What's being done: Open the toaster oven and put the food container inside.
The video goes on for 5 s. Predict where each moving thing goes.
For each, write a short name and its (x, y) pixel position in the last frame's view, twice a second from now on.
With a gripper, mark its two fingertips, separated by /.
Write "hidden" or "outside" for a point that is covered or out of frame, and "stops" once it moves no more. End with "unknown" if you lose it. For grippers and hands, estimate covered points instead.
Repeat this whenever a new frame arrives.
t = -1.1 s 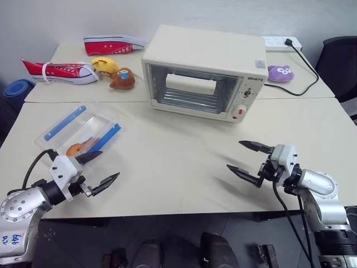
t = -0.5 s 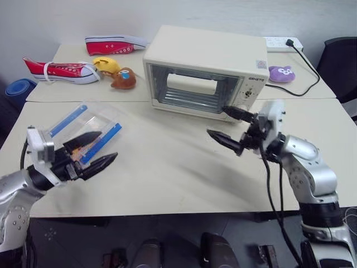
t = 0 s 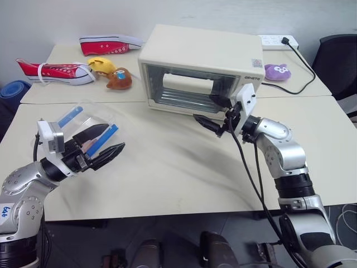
clear food container with blue clips: (77, 137) (74, 138) (72, 138) (73, 138) (75, 137) (75, 137) (75, 137) (80, 136) (79, 137) (70, 130) (100, 116)
glass toaster oven door: (189, 90) (184, 98) (180, 108) (181, 117) (183, 128) (181, 130) (180, 132) (183, 133) stops
left gripper: (109, 125)/(125, 143) (110, 105)/(122, 118) (112, 80)/(119, 86) (136, 94)/(138, 97) (146, 120)/(148, 122) (97, 133)/(106, 137) (49, 146)/(64, 152) (25, 171)/(26, 174) (50, 146)/(52, 149) (44, 142)/(46, 144) (66, 120)/(67, 123)
right gripper: (209, 96)/(193, 115) (204, 105)/(188, 126) (200, 119)/(185, 143) (214, 136)/(199, 161) (232, 154)/(220, 178) (231, 139)/(219, 165) (230, 123)/(218, 152) (221, 125)/(212, 156) (222, 127)/(213, 158) (224, 130)/(214, 159) (238, 135)/(226, 163)

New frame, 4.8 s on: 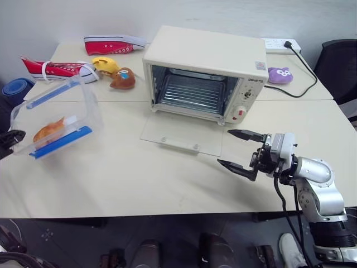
clear food container with blue clips: (57, 118) (163, 112) (184, 118) (187, 121) (189, 123) (188, 116) (192, 98) (187, 91) (188, 89) stops
glass toaster oven door: (182, 133) (186, 133) (184, 134) (185, 134) (186, 135) (184, 134) (183, 134) (179, 133) (179, 133) (183, 120) (190, 93)
left gripper: (24, 131)/(26, 134) (129, 103)/(130, 106) (153, 104)/(153, 107) (141, 112)/(144, 118) (138, 138)/(139, 142) (168, 135)/(168, 137) (171, 117)/(172, 120) (157, 119)/(161, 124) (135, 136)/(140, 155) (121, 133)/(130, 155) (115, 118)/(129, 137)
right gripper: (227, 131)/(217, 160) (253, 141)/(239, 167) (259, 142)/(240, 166) (239, 153)/(226, 174) (209, 166)/(205, 177) (200, 143)/(199, 145) (206, 126)/(205, 128) (218, 131)/(218, 133) (224, 146)/(224, 148) (227, 132)/(227, 133) (240, 93)/(238, 95)

